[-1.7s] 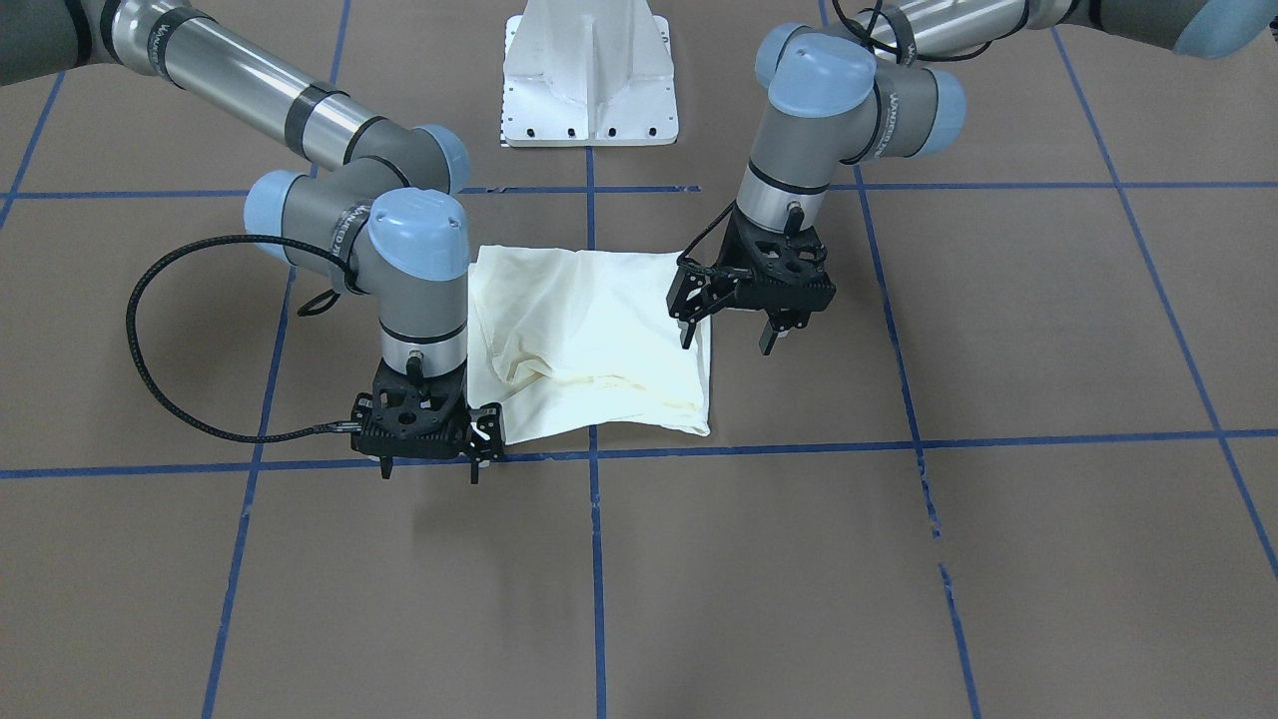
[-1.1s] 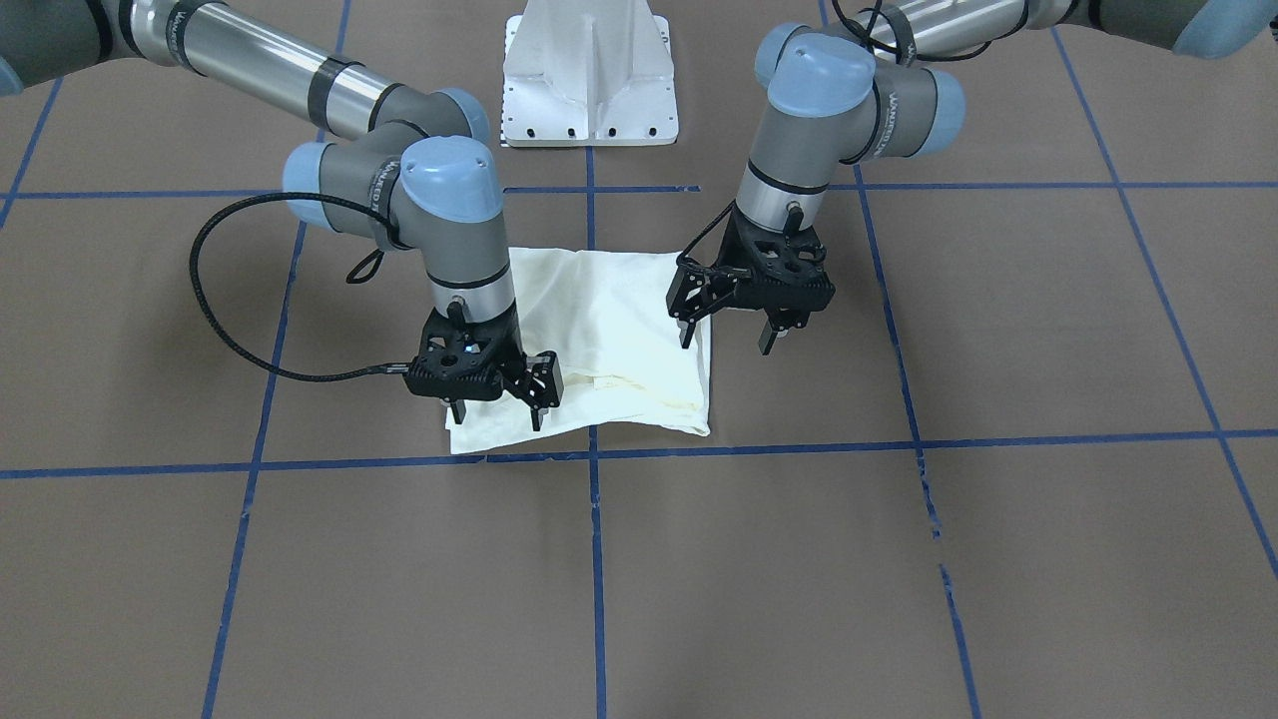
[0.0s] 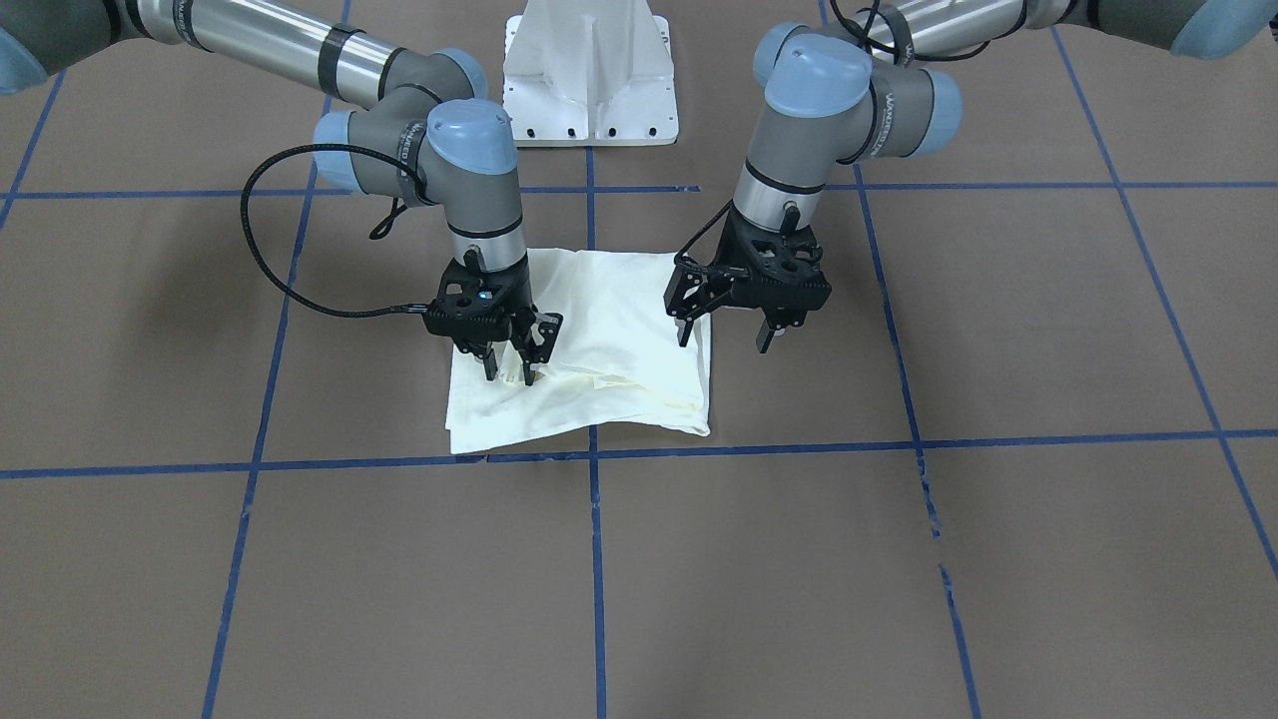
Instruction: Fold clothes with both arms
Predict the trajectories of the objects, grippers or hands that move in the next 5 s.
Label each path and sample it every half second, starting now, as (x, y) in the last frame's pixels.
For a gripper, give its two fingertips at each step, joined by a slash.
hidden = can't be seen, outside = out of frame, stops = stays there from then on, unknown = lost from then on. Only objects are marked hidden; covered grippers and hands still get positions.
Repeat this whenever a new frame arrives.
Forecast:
cream folded cloth: (581, 344) (576, 351) stops
robot's left gripper: (757, 350)/(685, 343) (757, 350)/(684, 343) (757, 350)/(684, 343) (753, 348)/(681, 341) (702, 310)/(638, 296) (678, 289)/(618, 274) (678, 305)/(620, 290) (677, 314)/(622, 302) (663, 306)/(610, 290) (657, 300)/(607, 282) (633, 293)/(618, 287)
robot's right gripper: (530, 381)/(494, 377) (516, 381)/(511, 380) (485, 406)/(481, 406) (477, 421)/(461, 418) (481, 435)/(416, 428) (483, 429)/(403, 422) stops

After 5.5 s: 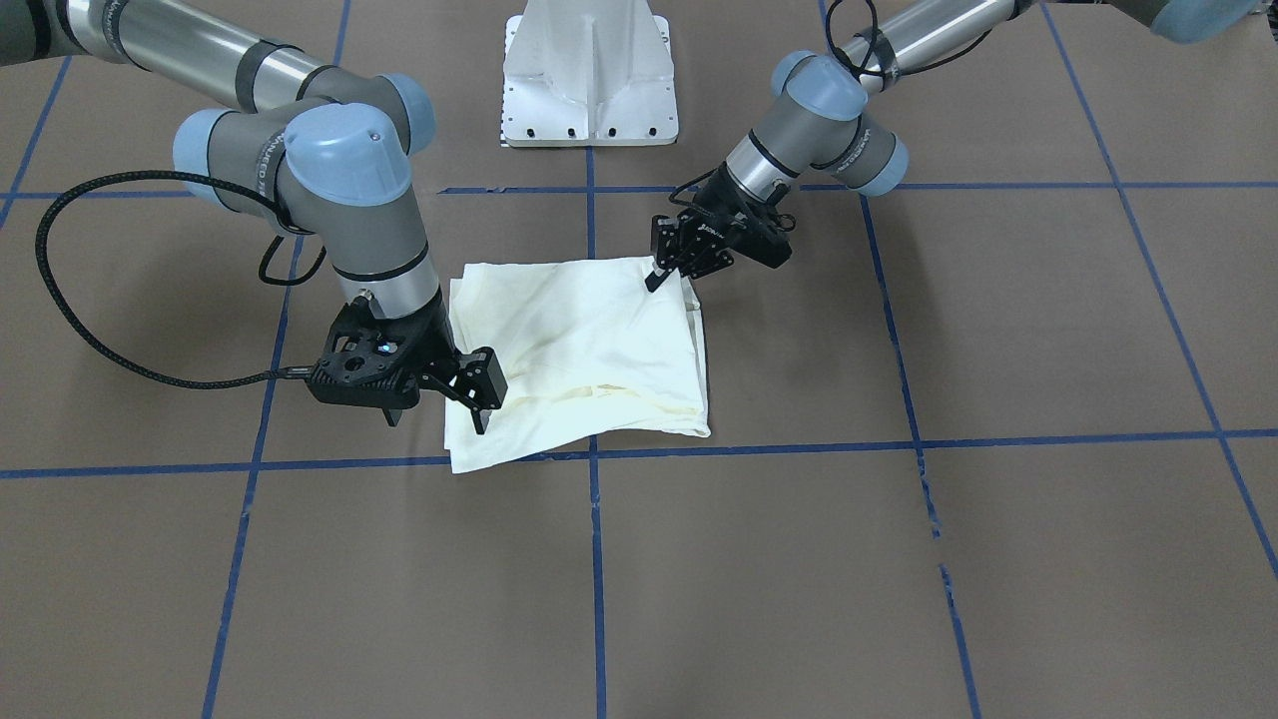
robot's left gripper: (652, 291)/(648, 290) (659, 295)/(651, 291) (703, 303)/(660, 283) (674, 276)/(626, 251) (668, 279)/(621, 261) (679, 292)/(632, 278) (677, 289)/(629, 275) (692, 272)/(635, 252) (833, 267)/(757, 248) (1150, 287)/(1053, 263) outside/(1240, 237)
robot's right gripper: (481, 428)/(401, 422) (481, 429)/(402, 422) (482, 429)/(403, 422) (482, 428)/(403, 422) (482, 429)/(403, 422) (483, 429)/(403, 422) (482, 428)/(403, 422) (450, 435)/(367, 431) (227, 410)/(123, 419) outside outside

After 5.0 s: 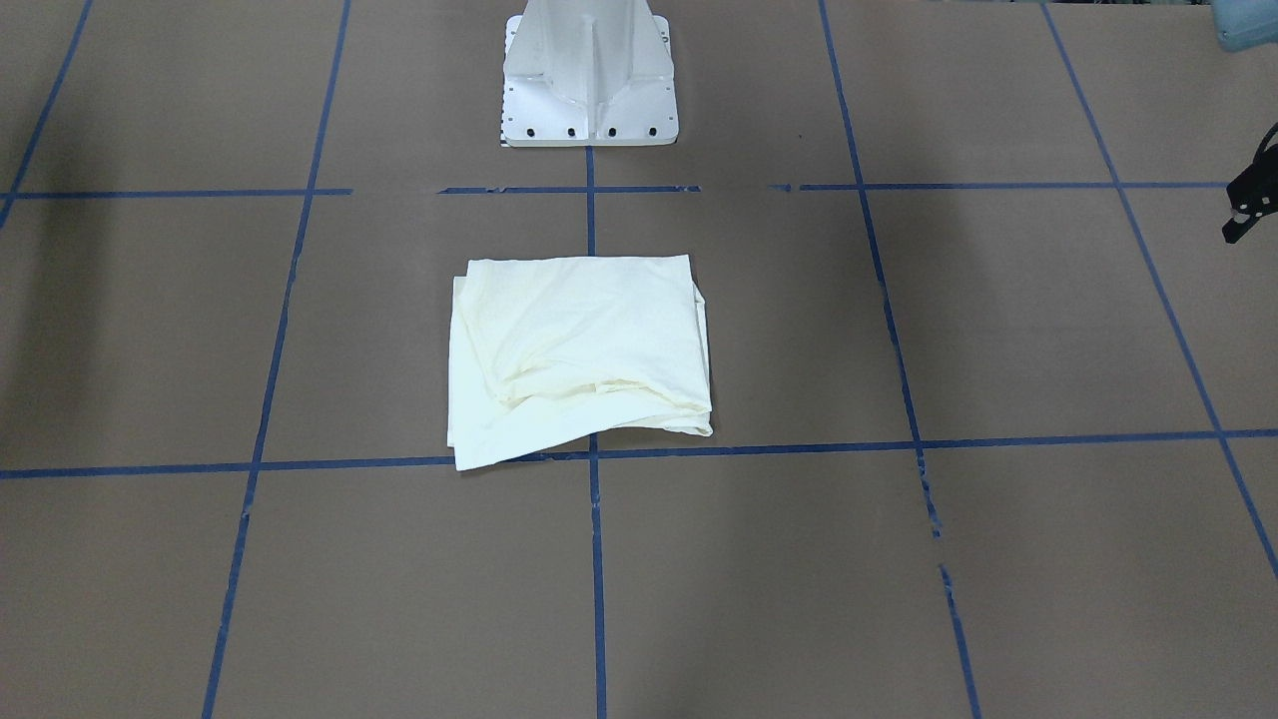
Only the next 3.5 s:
robot's left gripper: outside/(1233, 239) outside outside outside stops

